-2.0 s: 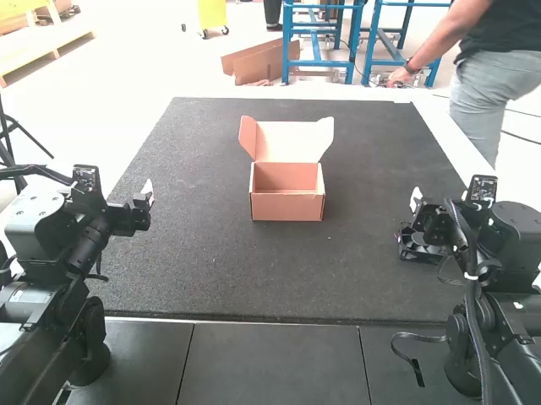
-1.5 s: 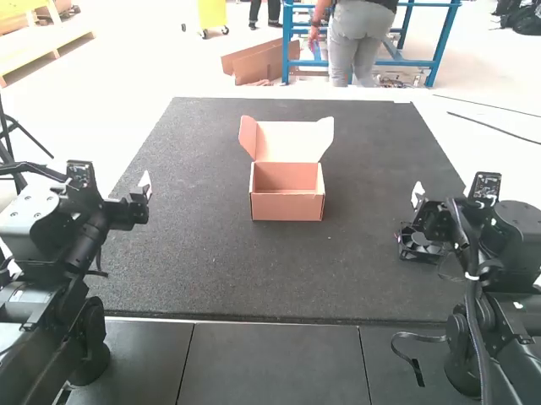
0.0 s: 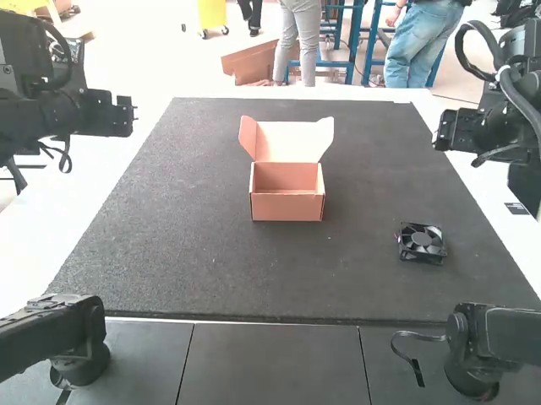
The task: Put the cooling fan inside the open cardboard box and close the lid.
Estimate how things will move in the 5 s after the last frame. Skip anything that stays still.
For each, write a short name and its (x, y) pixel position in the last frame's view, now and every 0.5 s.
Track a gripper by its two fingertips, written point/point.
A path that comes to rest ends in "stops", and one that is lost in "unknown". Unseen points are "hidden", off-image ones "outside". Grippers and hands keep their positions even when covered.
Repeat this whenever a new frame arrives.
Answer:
black cooling fan: (421, 243) (421, 243) (421, 243) (421, 243) (421, 243) (421, 239) (415, 210) (379, 150) (325, 147) (288, 157) (288, 170)
robot's left gripper: (83, 111)/(135, 113) (97, 128)/(146, 130) (109, 129)/(157, 132) (111, 129)/(158, 132) (111, 129)/(159, 132) (112, 129)/(159, 132) (113, 129)/(160, 132) (119, 144)/(164, 147) (129, 145)/(174, 150) stops
robot's right gripper: (440, 145)/(490, 151) (455, 211)/(502, 208) (440, 232)/(482, 230) (437, 237)/(478, 238) (439, 246)/(471, 249) (441, 247)/(441, 247) (450, 201)/(450, 201) (412, 154)/(413, 154) (335, 154)/(335, 154) (305, 159)/(305, 159) (310, 168)/(310, 168)

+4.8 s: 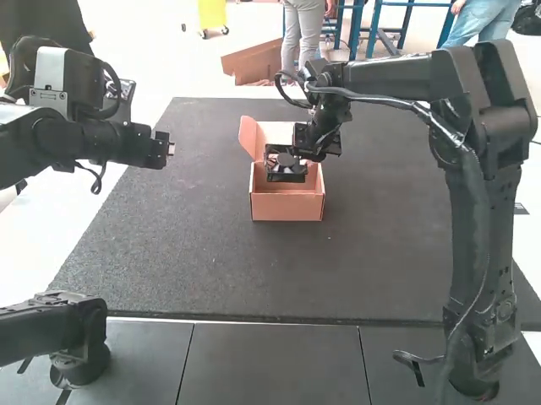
black cooling fan: (286, 164) (290, 180) (293, 189) stops
robot's left gripper: (126, 144)/(172, 149) (126, 145)/(172, 150) (126, 141)/(172, 146) (132, 136)/(176, 140) (144, 132)/(186, 135) (160, 133)/(199, 135) (176, 129)/(211, 130) (189, 130)/(222, 129) (219, 132)/(250, 132) (220, 137)/(252, 136) (220, 138)/(252, 137)
robot's right gripper: (305, 164)/(305, 164) (309, 176)/(309, 176) (289, 167)/(312, 170) (284, 116)/(317, 123) (323, 106)/(358, 107) (330, 109)/(363, 110) (321, 110)/(353, 111) (315, 119)/(345, 120) (318, 114)/(346, 116) (323, 117)/(333, 118) (326, 121)/(327, 121)

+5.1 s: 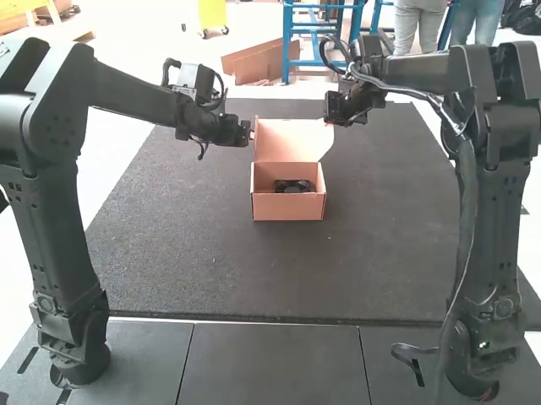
cardboard box with hinged lid: (290, 169) (288, 168) (289, 167) (288, 167) (288, 171) (288, 179) stops
robot's left gripper: (220, 138)/(251, 137) (220, 138)/(252, 137) (223, 132)/(256, 132) (217, 143)/(251, 144) (220, 152)/(253, 153) (214, 167)/(248, 170) (200, 139)/(237, 145) (203, 101)/(241, 105) (234, 102)/(270, 108) (237, 119)/(271, 126) (240, 141)/(273, 149)
robot's right gripper: (326, 122)/(326, 122) (316, 127)/(316, 127) (322, 135)/(322, 135) (319, 147)/(319, 147) (317, 164)/(317, 164) (324, 183)/(324, 183) (308, 169)/(340, 166) (352, 112)/(388, 111) (369, 123)/(406, 122) stops

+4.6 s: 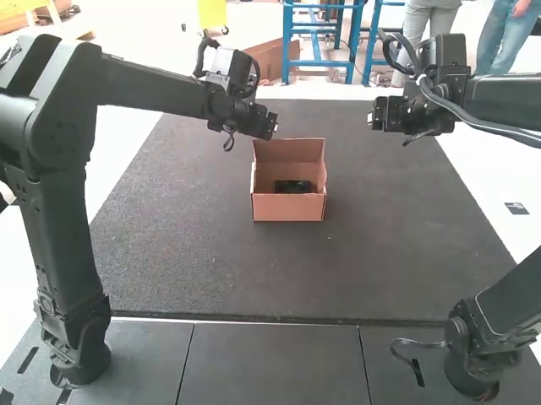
cardboard box with hinged lid: (288, 180) (288, 184) (288, 188) stops
robot's left gripper: (237, 120)/(272, 128) (242, 146)/(276, 154) (246, 164)/(279, 173) (244, 171)/(276, 182) (238, 76)/(277, 82) (213, 68)/(256, 76) (151, 69)/(200, 80) (125, 116)/(177, 131) (129, 145)/(177, 155) (137, 174)/(181, 177) (103, 184)/(149, 180)
robot's right gripper: (373, 121)/(410, 122) (372, 123)/(409, 123) (372, 125)/(409, 125) (372, 129)/(409, 130) (371, 131)/(408, 131) (395, 96)/(438, 96) (416, 106)/(463, 110) (425, 117)/(474, 119) (416, 166)/(463, 166) (417, 187)/(463, 188) (413, 194)/(456, 197)

